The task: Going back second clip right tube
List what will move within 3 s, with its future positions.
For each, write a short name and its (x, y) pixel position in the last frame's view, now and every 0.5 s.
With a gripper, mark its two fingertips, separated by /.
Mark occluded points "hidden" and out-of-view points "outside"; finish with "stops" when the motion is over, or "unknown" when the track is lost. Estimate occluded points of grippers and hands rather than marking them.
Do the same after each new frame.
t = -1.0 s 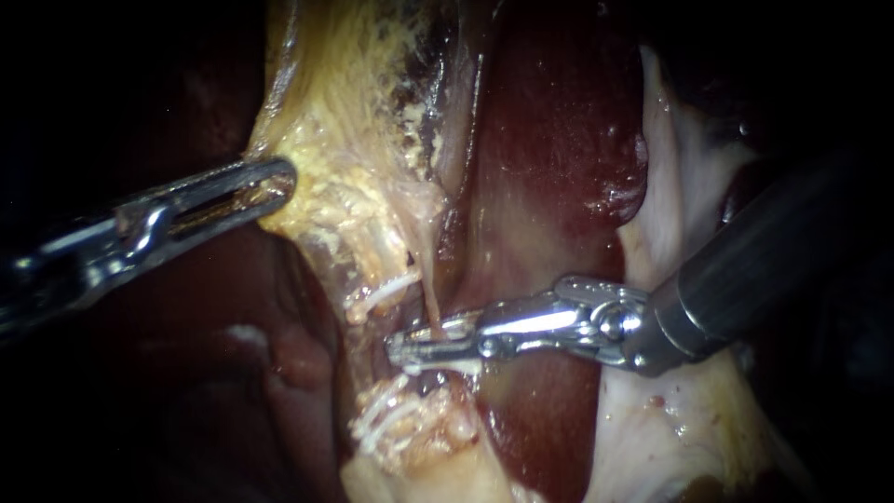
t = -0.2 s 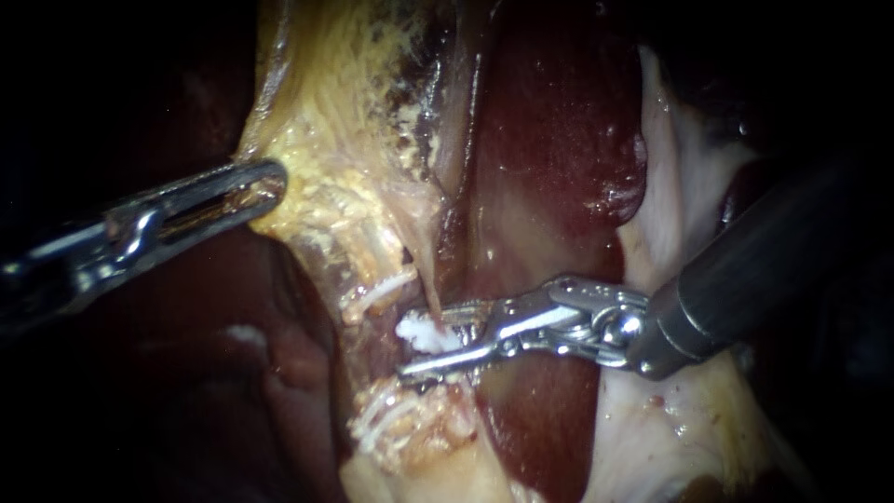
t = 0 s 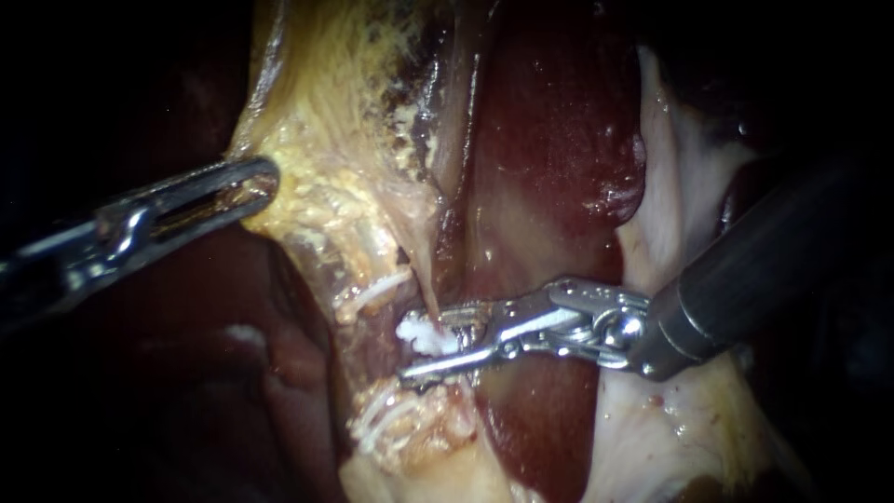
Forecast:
white surgical clip: (426, 335) (423, 331) (420, 341) (425, 336) (426, 337) (429, 340) (444, 344)
yellowish gallbladder with tubes: (369, 173) (362, 175) (359, 175) (360, 175) (361, 175) (367, 177) (392, 180)
left gripper: (275, 168)/(272, 190) (271, 173)/(268, 196) (267, 170)/(265, 193) (266, 170)/(264, 192) (268, 168)/(266, 190) (282, 171)/(279, 193) (337, 178)/(333, 199)
right gripper: (401, 379)/(411, 316) (401, 369)/(409, 312) (383, 380)/(395, 320) (447, 358)/(449, 292) (501, 344)/(493, 258) (523, 333)/(512, 242) (533, 333)/(520, 241)

